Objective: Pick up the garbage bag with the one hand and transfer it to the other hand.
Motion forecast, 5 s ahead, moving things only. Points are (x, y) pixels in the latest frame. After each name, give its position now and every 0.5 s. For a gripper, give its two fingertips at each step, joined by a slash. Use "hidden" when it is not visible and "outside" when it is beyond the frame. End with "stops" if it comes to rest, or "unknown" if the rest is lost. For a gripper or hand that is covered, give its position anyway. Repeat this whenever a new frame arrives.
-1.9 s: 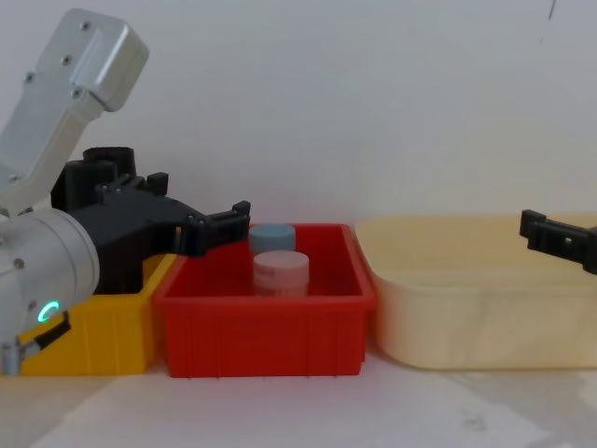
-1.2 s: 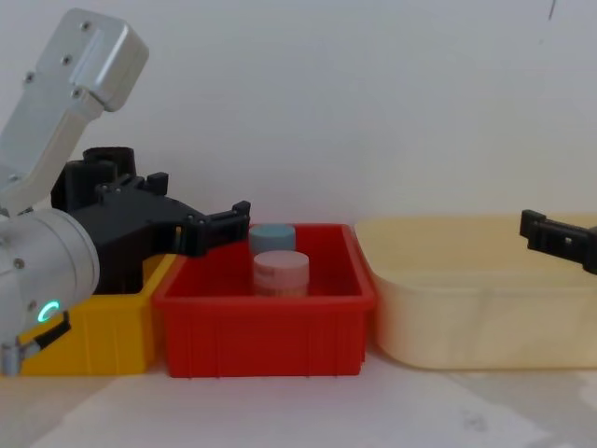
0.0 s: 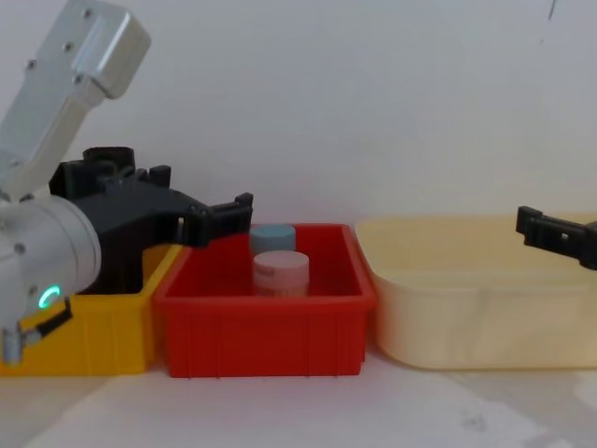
left gripper: (247, 212)/(165, 180) (211, 124)/(125, 102) (81, 94)/(11, 86) (76, 123)/(6, 115) (71, 151)/(0, 144) (96, 177)/(36, 165) (115, 185)/(60, 172) (119, 189)/(76, 174) stops
right gripper: (521, 221)/(595, 234) (477, 175)/(556, 168) (395, 138)/(464, 133) (368, 143)/(432, 138) (342, 148)/(401, 142) (351, 161)/(408, 154) (361, 169)/(417, 161) (352, 175)/(409, 167) (298, 203)/(357, 189) (257, 240)/(315, 220) (254, 256)/(307, 234)

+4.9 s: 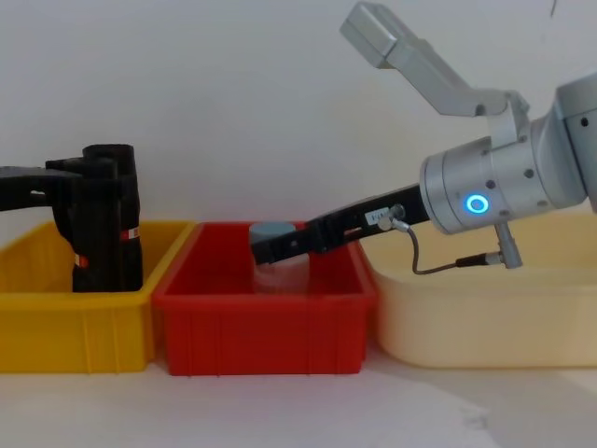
black garbage bag roll: (93, 243) (93, 243) (93, 243) (93, 243) (93, 243) (93, 243) (93, 240) (99, 204) (137, 108) (225, 38) (335, 37)
toothpick jar with pink lid: (281, 298) (281, 298) (281, 298) (281, 298) (283, 297) (283, 297) (283, 296) (282, 267) (307, 182) (394, 137) (515, 189)
left gripper: (121, 189)/(79, 175) (121, 189)/(79, 175) (121, 189)/(79, 175) (121, 189)/(79, 175) (121, 189)/(79, 175) (120, 189)/(98, 178) (119, 186)/(104, 178) (122, 149)/(111, 142) (149, 57)/(135, 54) (225, 0)/(211, 0) (346, 0)/(329, 0)
right gripper: (254, 254)/(308, 232) (254, 264)/(306, 241) (251, 271)/(302, 246) (256, 271)/(280, 255) (258, 270)/(268, 259) (258, 270)/(268, 259) (258, 269)/(268, 258) (258, 237)/(268, 228) (285, 147)/(293, 143) (374, 81)/(381, 79) (499, 75)/(508, 74)

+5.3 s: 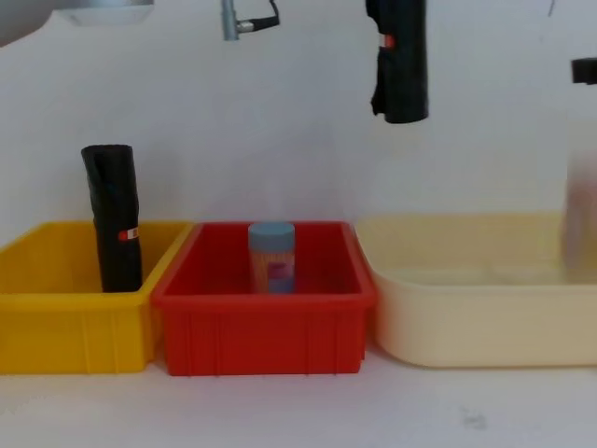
black garbage bag roll: (401, 35) (427, 43) (436, 45) (437, 46) (438, 46) (438, 46) (432, 46) (423, 47) (416, 54) (435, 117) (512, 276)
toothpick jar with pink lid: (587, 220) (595, 275) (585, 273) (593, 273) stops
left gripper: (418, 0)/(400, 0) (446, 0)/(427, 0) (453, 0)/(435, 0) (455, 0)/(437, 0) (456, 0)/(437, 0) (456, 0)/(437, 0) (456, 0)/(437, 0) (456, 0)/(437, 0) (456, 0)/(437, 0) outside outside
right gripper: (574, 71)/(585, 72) outside (570, 55)/(589, 59) (474, 31)/(534, 17) (426, 25)/(485, 13) (405, 26)/(462, 14) (391, 31)/(442, 20) (389, 33)/(420, 25) (390, 34)/(403, 28) (394, 34)/(418, 27) (430, 39)/(470, 31)

